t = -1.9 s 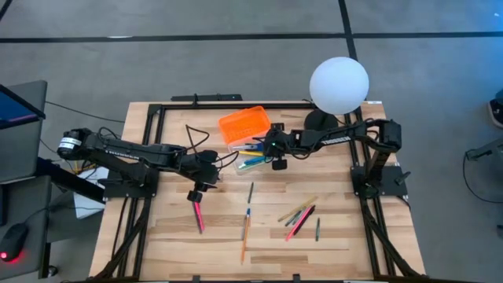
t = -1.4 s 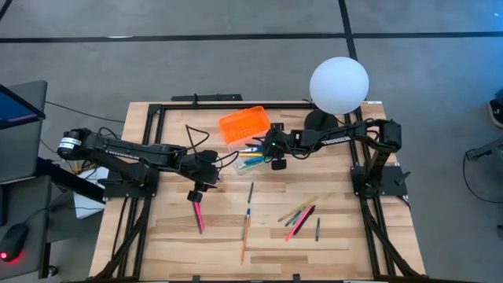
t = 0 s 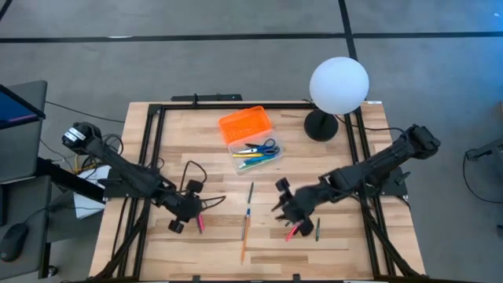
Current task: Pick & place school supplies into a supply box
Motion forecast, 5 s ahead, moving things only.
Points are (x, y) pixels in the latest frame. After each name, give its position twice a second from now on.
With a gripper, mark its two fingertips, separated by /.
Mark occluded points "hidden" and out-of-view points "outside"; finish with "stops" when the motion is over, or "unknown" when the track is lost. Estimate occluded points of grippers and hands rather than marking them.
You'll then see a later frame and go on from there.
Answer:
pink marker: (199, 214) (199, 214) (199, 214) (201, 214) (205, 213) (208, 212) stops
robot's left gripper: (202, 210)/(199, 216) (201, 209)/(198, 215) (202, 211)/(198, 217) (203, 213)/(199, 219) (207, 211)/(203, 216) (207, 209)/(203, 214) (208, 209)/(204, 215) (212, 208)/(208, 213) (212, 210)/(207, 215) (212, 208)/(208, 212) (210, 206)/(206, 211)
robot's right gripper: (275, 218)/(272, 211) (279, 234)/(275, 228) (278, 236)/(274, 229) (278, 237)/(274, 230) stops

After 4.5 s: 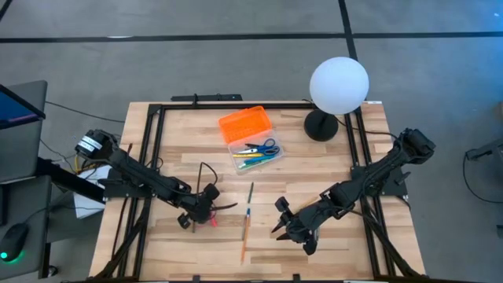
pink marker: (210, 212) (209, 212) (209, 212) (208, 210) (211, 208) (216, 204) (228, 184) (247, 146) (251, 146) stops
robot's left gripper: (212, 208)/(208, 212) (210, 206)/(206, 211) (208, 206)/(204, 211) (207, 209)/(206, 210) (211, 207)/(210, 208) (217, 202)/(217, 204) (229, 180)/(228, 181) (246, 146)/(246, 148) (249, 146)/(249, 148) (250, 142)/(250, 147) (238, 153)/(238, 159)
robot's right gripper: (277, 240)/(273, 233) (277, 240)/(273, 233) (277, 240)/(273, 233) (277, 240)/(273, 233) (277, 240)/(273, 233) (277, 240)/(273, 233) (275, 237)/(272, 230) (275, 235)/(272, 228) (275, 235)/(272, 228) (275, 233)/(272, 227) (283, 220)/(281, 214)

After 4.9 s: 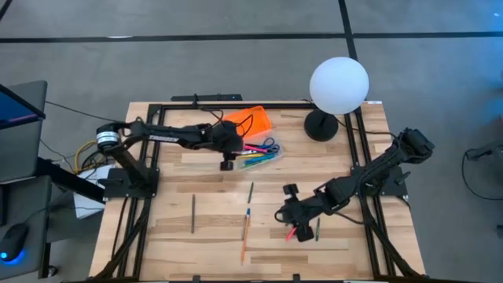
tan pencil: (298, 209) (298, 209) (298, 209) (298, 209) (297, 206) (297, 201) (297, 200) (296, 199) (296, 198) (292, 191) (280, 178)
robot's left gripper: (242, 148)/(241, 154) (230, 177)/(228, 183) (224, 183)/(221, 189) (223, 183)/(221, 189) (222, 183)/(220, 189) (222, 183)/(220, 189) (223, 184)/(221, 189) (223, 183)/(221, 189) (222, 175)/(221, 181) (217, 165)/(216, 172) (208, 163)/(209, 169)
robot's right gripper: (282, 222)/(280, 215) (289, 212)/(287, 206) (293, 210)/(292, 204) (291, 216)/(289, 210) (294, 211)/(293, 206) (299, 202)/(298, 199) (298, 198)/(298, 197) (298, 197)/(298, 197) (294, 194)/(294, 194) (289, 186)/(289, 186) (277, 177)/(277, 177)

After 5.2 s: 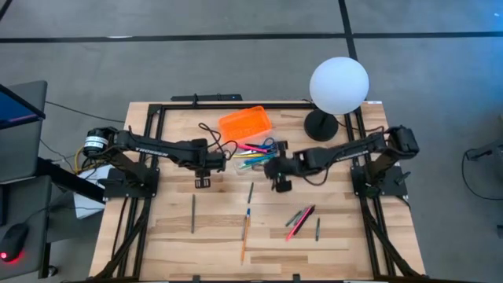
tan pencil: (273, 170) (266, 151) (262, 147) stops
robot's left gripper: (206, 162)/(206, 168) (193, 158)/(194, 164) (191, 156)/(192, 162) (191, 156)/(192, 162) (192, 156)/(192, 162) (189, 172)/(190, 178) (189, 194)/(190, 200) (185, 204)/(186, 211) (182, 208)/(185, 214) (186, 212)/(188, 217) (189, 214)/(191, 219)
robot's right gripper: (271, 165)/(271, 165) (263, 138)/(263, 138) (258, 142)/(258, 142) (259, 143)/(259, 142) (258, 145)/(259, 139) (272, 160)/(272, 153) (286, 187)/(286, 181) (282, 203)/(282, 196) (280, 210)/(280, 203) (279, 206)/(279, 199) (278, 206)/(279, 199)

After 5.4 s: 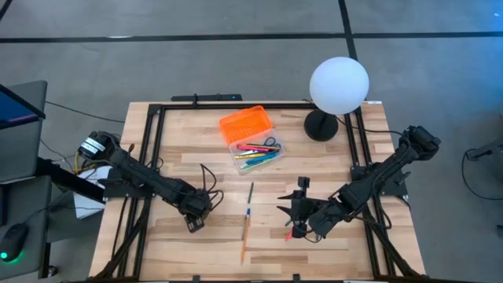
gray pencil: hidden hidden hidden hidden hidden hidden hidden hidden (208, 203) (219, 197) (239, 165)
robot's left gripper: (192, 212)/(194, 218) (197, 211)/(199, 216) (201, 210)/(204, 215) (201, 210)/(204, 215) (202, 207)/(202, 214) (205, 206)/(204, 213) (205, 205)/(205, 207) (206, 204)/(206, 206) (209, 202)/(209, 203) (220, 199)/(220, 199) (239, 165)/(239, 165)
robot's right gripper: (278, 206)/(278, 199) (274, 209)/(275, 202) (273, 209)/(274, 202) (273, 209)/(273, 202) (273, 209)/(273, 202) (273, 210)/(273, 203) (275, 211)/(275, 204) (280, 202)/(279, 195) (281, 190)/(280, 184) stops

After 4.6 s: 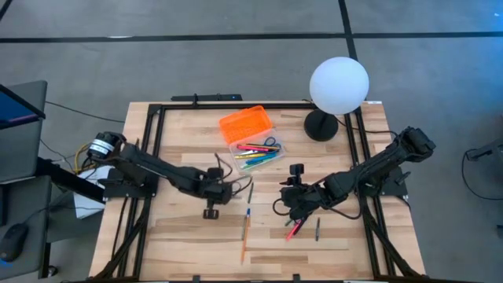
gray pencil: (222, 196) (243, 157) (248, 150) (251, 150) (251, 153) stops
robot's left gripper: (223, 196)/(223, 197) (242, 159)/(242, 160) (253, 150)/(253, 150) (252, 146)/(252, 148) (248, 146)/(248, 152) (229, 183)/(227, 190) (211, 199)/(209, 206) (201, 191)/(201, 199) (201, 188)/(202, 195) (202, 184)/(203, 192) (203, 182)/(203, 189)
robot's right gripper: (281, 190)/(280, 184) (282, 190)/(282, 184) (283, 189)/(283, 183) (283, 190)/(283, 183) (286, 194)/(286, 188) (293, 224)/(291, 217) (292, 222)/(290, 216) (291, 222)/(289, 216) (292, 218)/(291, 214) (293, 207)/(293, 207) (283, 194)/(283, 194)

